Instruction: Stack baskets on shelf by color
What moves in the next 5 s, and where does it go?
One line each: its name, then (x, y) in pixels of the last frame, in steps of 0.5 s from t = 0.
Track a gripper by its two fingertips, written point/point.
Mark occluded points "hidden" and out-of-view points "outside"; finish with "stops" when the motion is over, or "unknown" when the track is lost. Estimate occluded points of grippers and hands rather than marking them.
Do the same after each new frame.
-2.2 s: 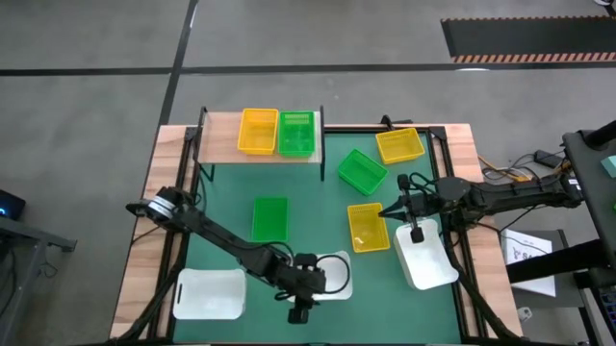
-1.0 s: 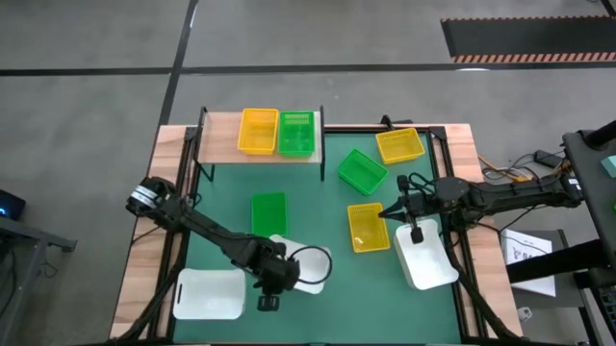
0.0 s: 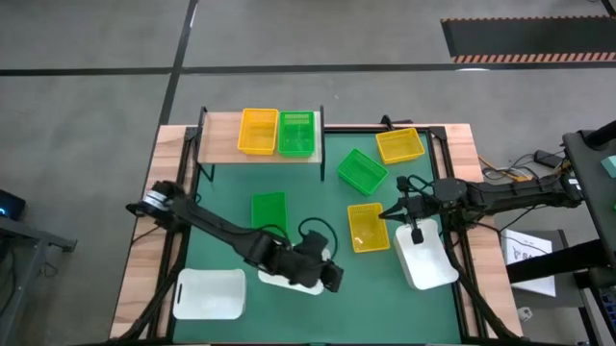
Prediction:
white plastic basket: (295, 266) (295, 266) (295, 266) (294, 266) (290, 265) (322, 280) (270, 176) (224, 112) (205, 112) (208, 120) (214, 123)
robot's left gripper: (338, 269)/(342, 272) (325, 275)/(328, 277) (325, 274)/(334, 280) (318, 270)/(328, 276) (322, 277)/(325, 279) (323, 297)/(323, 297) (260, 213)/(260, 213) (221, 145)/(221, 145) (205, 143)/(205, 143) (208, 144)/(208, 144) (215, 148)/(215, 148)

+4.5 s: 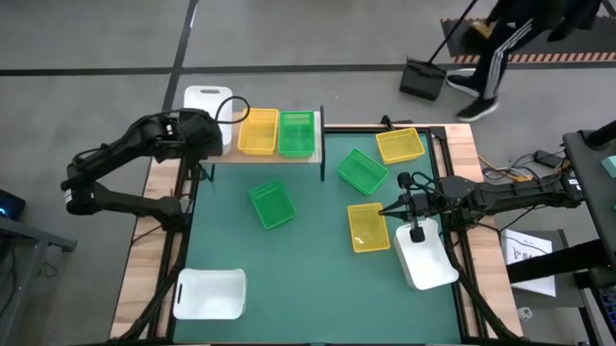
white plastic basket: (208, 120) (214, 123) (219, 127) stops
robot's left gripper: (208, 144)/(208, 144) (215, 148)/(215, 148) (220, 149)/(220, 149) (219, 148)/(219, 149) (220, 143)/(220, 149) (241, 135)/(243, 140) (238, 134)/(240, 137) (226, 144)/(226, 144) (218, 149)/(218, 149) (231, 140)/(231, 140) (282, 172)/(282, 172)

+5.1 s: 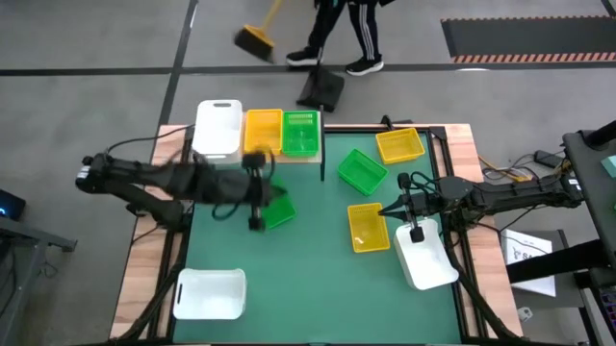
robot's left gripper: (287, 190)/(287, 190) (292, 235)/(292, 235) (280, 230)/(280, 230) (276, 227)/(276, 227) (277, 220)/(277, 220) (267, 197)/(267, 197) (261, 197)/(261, 197) stops
robot's right gripper: (379, 214)/(379, 213) (377, 213)/(377, 213) (361, 216)/(361, 216) (354, 217)/(354, 216) (352, 213)/(352, 213) (337, 221)/(337, 221) (323, 225)/(323, 225) (323, 224)/(323, 224) (317, 225)/(317, 224) (305, 230)/(303, 223) (294, 235)/(292, 227)

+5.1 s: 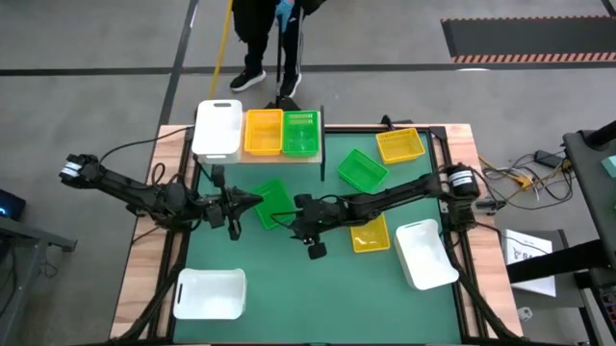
green plastic basket: (272, 204) (271, 204) (270, 203) (279, 207) (292, 206) (307, 181) (321, 141) (311, 132) (301, 123) stops
robot's right gripper: (290, 236)/(288, 228) (276, 225)/(275, 218) (276, 223)/(275, 219) (280, 228)/(280, 228) (296, 230)/(296, 230) (308, 217)/(308, 217) (312, 166)/(312, 166) (299, 143)/(299, 143) (291, 141)/(291, 141) (292, 141)/(292, 141) (296, 142)/(296, 142)

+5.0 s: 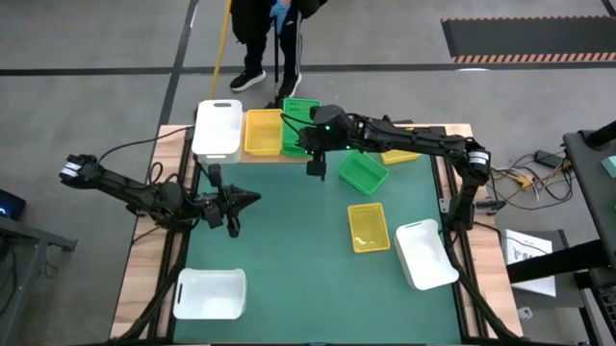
robot's right gripper: (296, 142)/(296, 142) (296, 143)/(296, 141) (295, 144)/(295, 137) (295, 143)/(296, 135) (297, 139)/(297, 134) (293, 152)/(293, 152) (297, 171)/(297, 171) (297, 173)/(297, 173) (294, 172)/(294, 172) (301, 158)/(301, 158) (303, 153)/(303, 153)

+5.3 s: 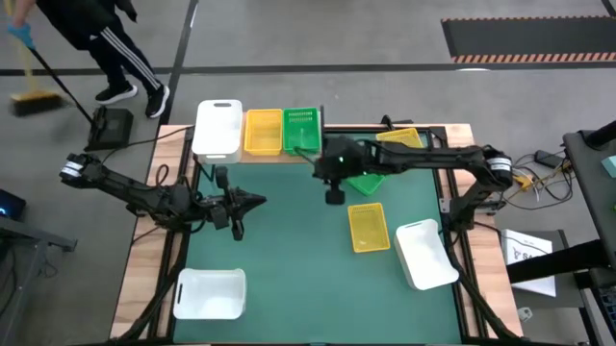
robot's left gripper: (265, 198)/(265, 198) (271, 200)/(271, 200) (294, 227)/(294, 227) (295, 237)/(295, 237) (292, 243)/(292, 243) (271, 261)/(271, 261) (241, 307)/(241, 307) (239, 306)/(244, 308) (236, 298)/(250, 302) (241, 294)/(251, 297) (252, 302)/(252, 302)
robot's right gripper: (312, 175)/(312, 175) (336, 216)/(336, 216) (336, 204)/(336, 204) (347, 194)/(347, 192) (358, 212)/(357, 204) (359, 219)/(358, 210) (351, 214)/(349, 205) (351, 204)/(350, 195) stops

